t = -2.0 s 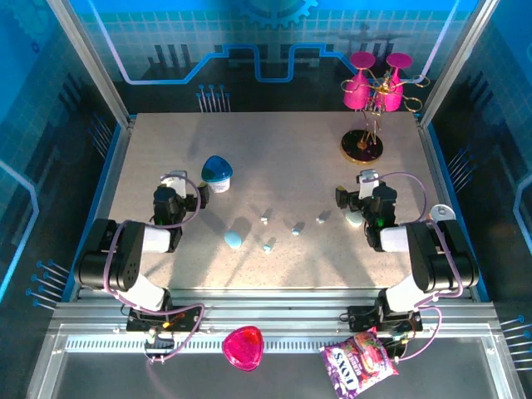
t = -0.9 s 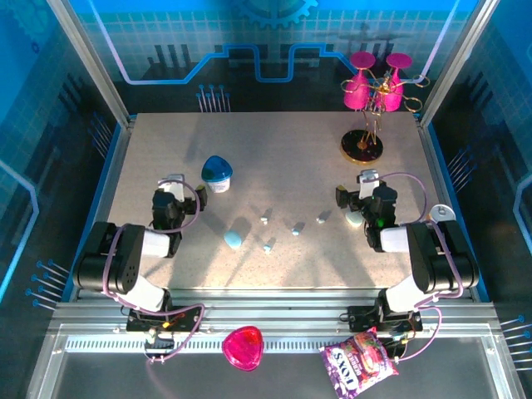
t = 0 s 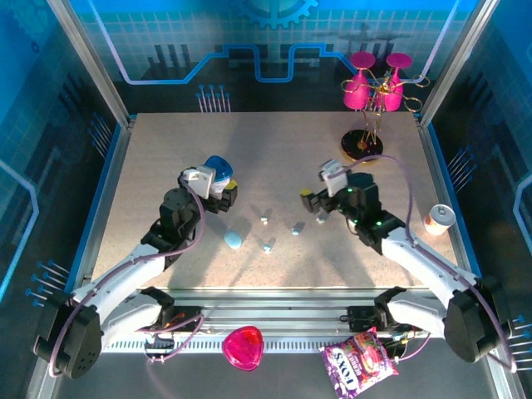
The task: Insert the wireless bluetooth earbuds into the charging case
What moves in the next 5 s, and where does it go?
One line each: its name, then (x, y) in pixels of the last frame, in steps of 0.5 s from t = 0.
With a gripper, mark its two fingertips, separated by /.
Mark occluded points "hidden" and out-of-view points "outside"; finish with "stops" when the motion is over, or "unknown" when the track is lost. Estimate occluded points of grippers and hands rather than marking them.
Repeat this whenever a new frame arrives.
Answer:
light blue charging case: (233, 239) (233, 239) (232, 239) (232, 238) (238, 229) (254, 211) (285, 180) (283, 196) (282, 204) stops
robot's left gripper: (202, 170)/(232, 181) (190, 176)/(220, 179) (177, 179)/(207, 178) (177, 180)/(207, 179) (178, 180)/(208, 179) (200, 176)/(228, 183) (249, 185)/(264, 209) (273, 197)/(274, 225) (278, 200)/(276, 221) (279, 200)/(277, 216) (280, 202)/(278, 216)
robot's right gripper: (305, 190)/(331, 173) (239, 251)/(250, 223) (232, 254)/(241, 235) (230, 250)/(237, 237) (231, 247)/(236, 239) (255, 214)/(260, 206) (286, 188)/(290, 179) (287, 208)/(288, 198) (286, 214)/(286, 204) stops

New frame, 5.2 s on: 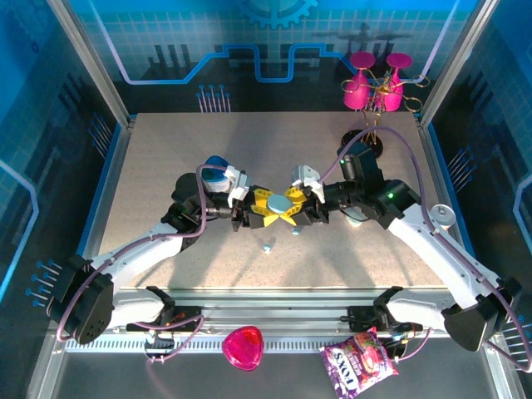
light blue charging case: (279, 204) (280, 205) (280, 207) (281, 208) (273, 197) (266, 190) stops
robot's left gripper: (280, 204)/(278, 214) (280, 205)/(279, 215) (280, 207)/(279, 217) (280, 209)/(279, 220) (270, 196)/(272, 206) (265, 191)/(267, 201) stops
robot's right gripper: (283, 214)/(283, 203) (282, 215)/(283, 196) (285, 208)/(288, 189) (287, 205)/(293, 179) (299, 193)/(314, 171) (302, 202)/(322, 200) (283, 232)/(301, 234) (280, 231)/(298, 234) (282, 229)/(298, 233) (285, 226)/(300, 229) (282, 230)/(297, 233)

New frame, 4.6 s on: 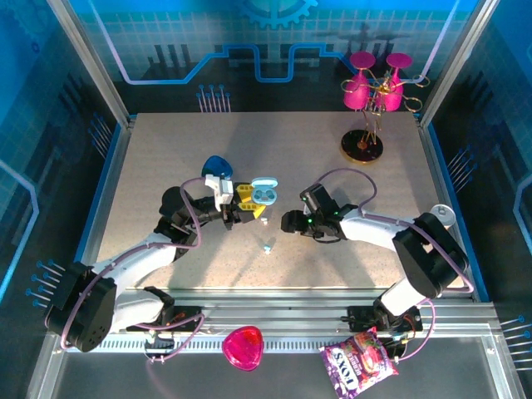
robot's right gripper: (285, 225)/(301, 228) (282, 230)/(297, 233) (282, 229)/(297, 232) (280, 227)/(294, 230) (279, 222)/(292, 224) (279, 223)/(292, 225) (279, 224)/(288, 226) (282, 225)/(288, 226) (284, 224)/(288, 224) (299, 207)/(304, 206) (295, 188)/(300, 186)

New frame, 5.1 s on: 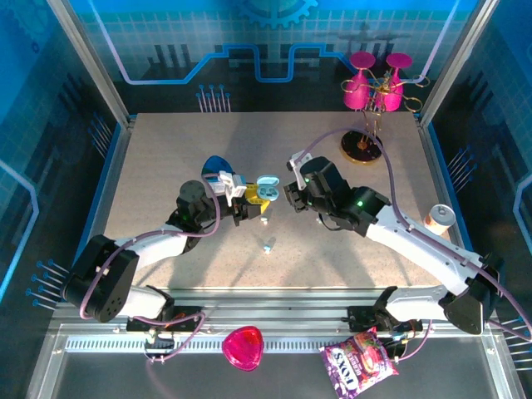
robot's right gripper: (289, 187)/(294, 185) (276, 188)/(281, 185) (276, 190)/(280, 187) (273, 193)/(279, 189) (273, 195)/(290, 184) (304, 199)/(319, 198) (280, 229)/(293, 229) (257, 241)/(269, 237) (256, 248)/(268, 244) (257, 250)/(266, 247) (258, 251)/(266, 248)

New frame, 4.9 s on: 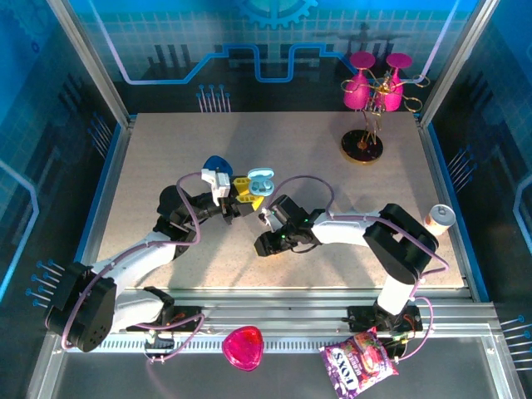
robot's right gripper: (258, 251)/(266, 248) (259, 251)/(266, 249) (261, 252)/(267, 250) (273, 244)/(277, 243) (293, 205)/(298, 204) (279, 187)/(283, 185) (261, 186)/(266, 183) (259, 184)/(262, 181) (256, 183)/(260, 181) (258, 183)/(262, 180) (255, 184)/(267, 178)

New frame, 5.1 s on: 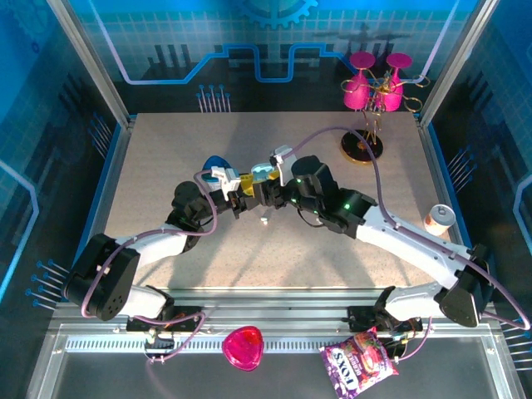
light blue charging case: (263, 178) (265, 183) (265, 188) (265, 190) (264, 189) (263, 187) (268, 187) (275, 183) (283, 175) (287, 170) (288, 170)
robot's left gripper: (261, 180)/(265, 188) (262, 182)/(266, 191) (263, 188)/(266, 198) (262, 188)/(265, 197) (262, 186)/(265, 195) (261, 184)/(265, 193) (259, 179)/(266, 197) (255, 180)/(269, 207) (247, 186)/(265, 210) (247, 185)/(265, 208) (260, 186)/(274, 211)
robot's right gripper: (255, 184)/(270, 177) (264, 178)/(288, 168) (264, 170)/(288, 163) (267, 184)/(290, 177) (274, 189)/(284, 193) (264, 183)/(264, 189) (264, 185)/(264, 188) (280, 178)/(283, 180) (278, 167)/(283, 169) (285, 165)/(300, 171) (329, 180)/(355, 186)

